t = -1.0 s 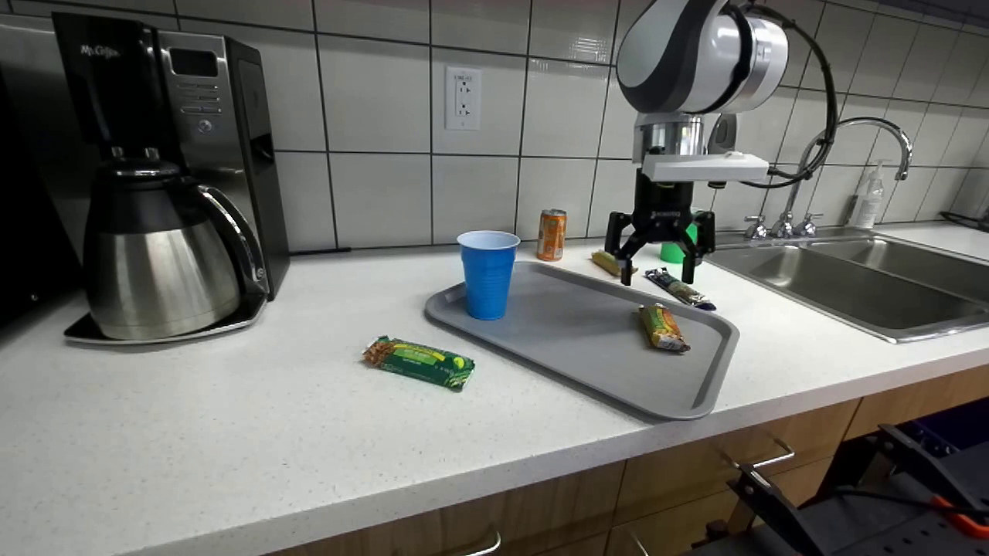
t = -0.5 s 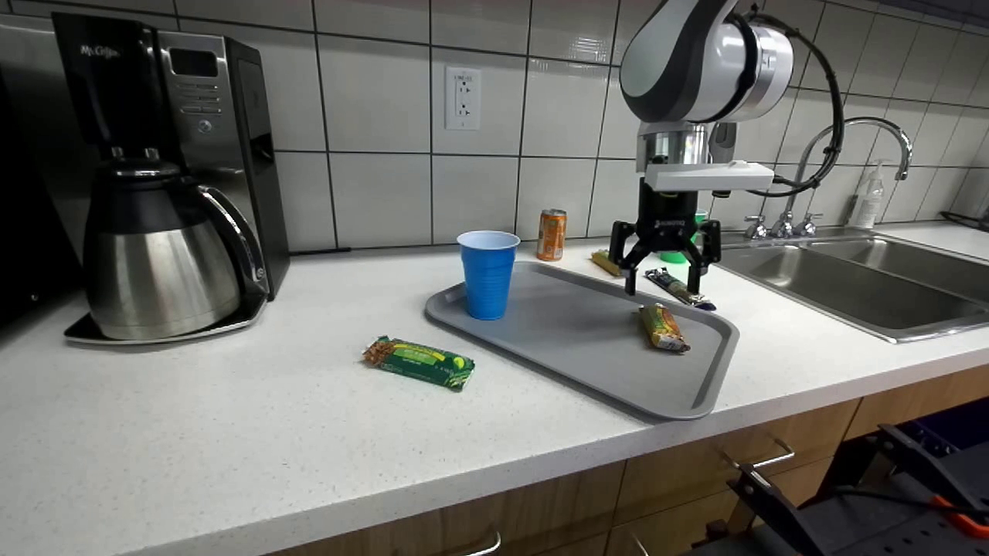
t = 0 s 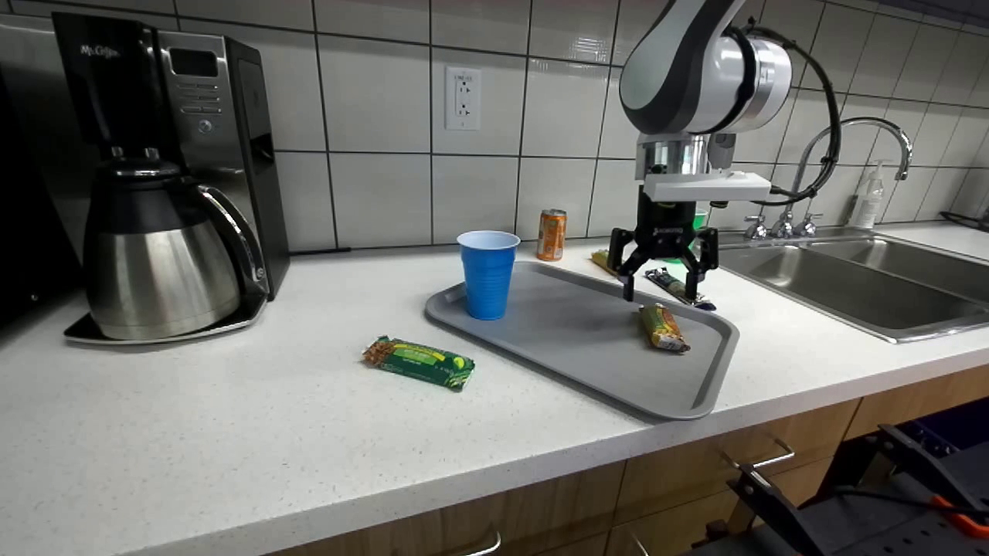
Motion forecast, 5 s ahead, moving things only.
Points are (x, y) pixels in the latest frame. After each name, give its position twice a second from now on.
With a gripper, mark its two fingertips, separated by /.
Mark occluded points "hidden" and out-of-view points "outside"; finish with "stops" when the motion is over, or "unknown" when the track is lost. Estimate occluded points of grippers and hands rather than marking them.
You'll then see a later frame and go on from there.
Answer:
yellow-orange wrapped snack bar: (661, 327) (661, 327) (661, 327) (661, 327) (658, 327) (654, 323) (650, 306) (658, 286) (683, 277) (709, 275) (733, 285)
gripper: (687, 298)/(631, 301) (678, 306)/(625, 308) (674, 313)/(620, 316) (676, 318)/(622, 321) (663, 327)/(633, 329) (659, 325)/(635, 327) (653, 308)/(629, 308) (662, 286)/(638, 286) (686, 275)/(662, 275) (714, 273)/(690, 274) (745, 275)/(720, 276)

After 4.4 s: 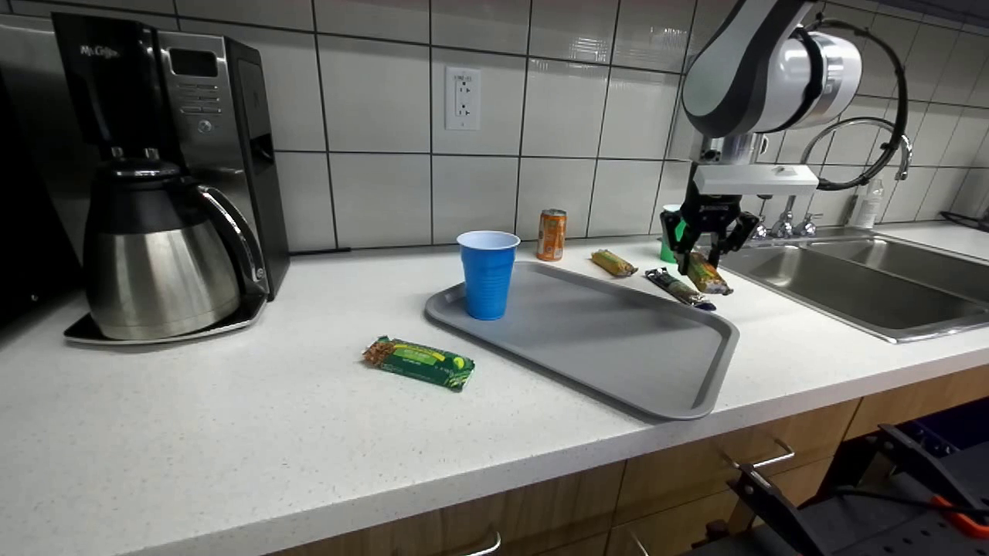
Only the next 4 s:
yellow-orange wrapped snack bar: (705, 273) (728, 283) (752, 293) (774, 303) (774, 310) (773, 318) stops
gripper: (708, 273)/(684, 274) (739, 274)/(714, 275) (767, 286)/(741, 287) (779, 304)/(753, 305) (782, 318)/(755, 320) (793, 313)/(741, 316) (781, 297)/(726, 301) (755, 277)/(701, 281) (719, 262)/(667, 266)

